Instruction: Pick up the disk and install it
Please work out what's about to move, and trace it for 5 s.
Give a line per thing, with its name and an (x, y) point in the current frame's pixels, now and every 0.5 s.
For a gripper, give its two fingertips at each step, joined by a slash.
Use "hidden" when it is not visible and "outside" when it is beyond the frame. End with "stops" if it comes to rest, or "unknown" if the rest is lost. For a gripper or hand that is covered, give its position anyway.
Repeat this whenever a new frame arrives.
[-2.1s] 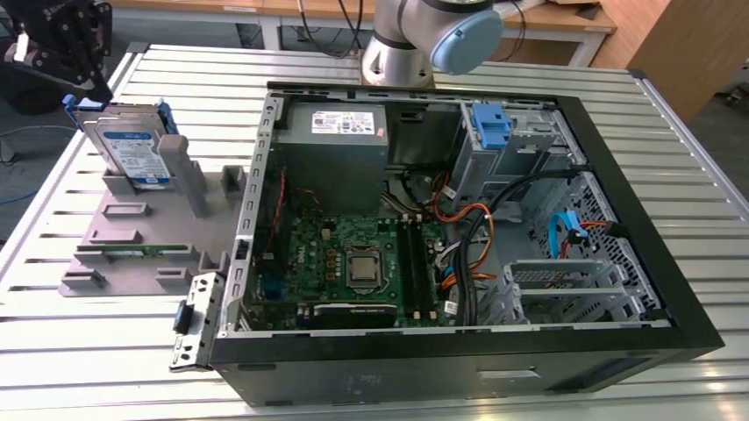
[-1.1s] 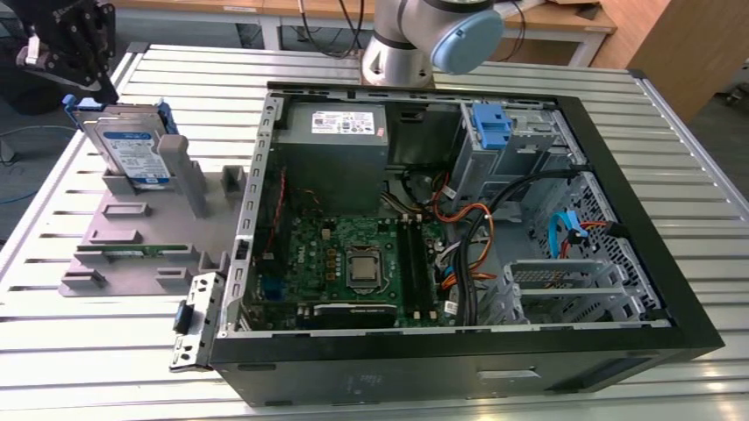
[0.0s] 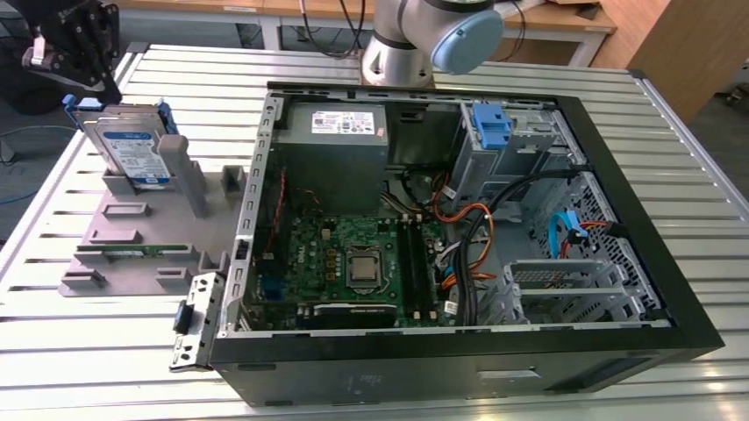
gripper: (112, 103)/(112, 103) (114, 102)/(113, 102) (116, 102)/(116, 103) (116, 102)/(116, 103) (116, 103)/(115, 103) (115, 104)/(114, 104) (114, 105)/(113, 105) (114, 106)/(113, 106) (115, 104)/(112, 108) (119, 99)/(108, 113) (121, 94)/(104, 116)

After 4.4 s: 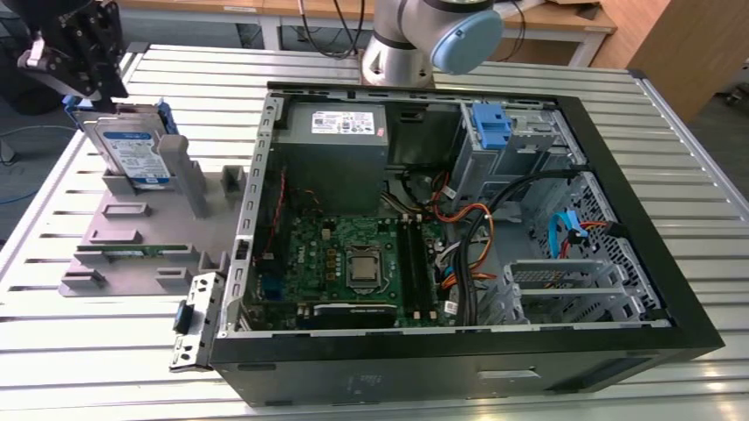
gripper: (118, 99)/(109, 112) (121, 94)/(104, 116) (123, 89)/(101, 118) (123, 91)/(102, 120) (123, 94)/(105, 123) (124, 100)/(109, 129) (125, 105)/(113, 135) (127, 110)/(115, 139) stops

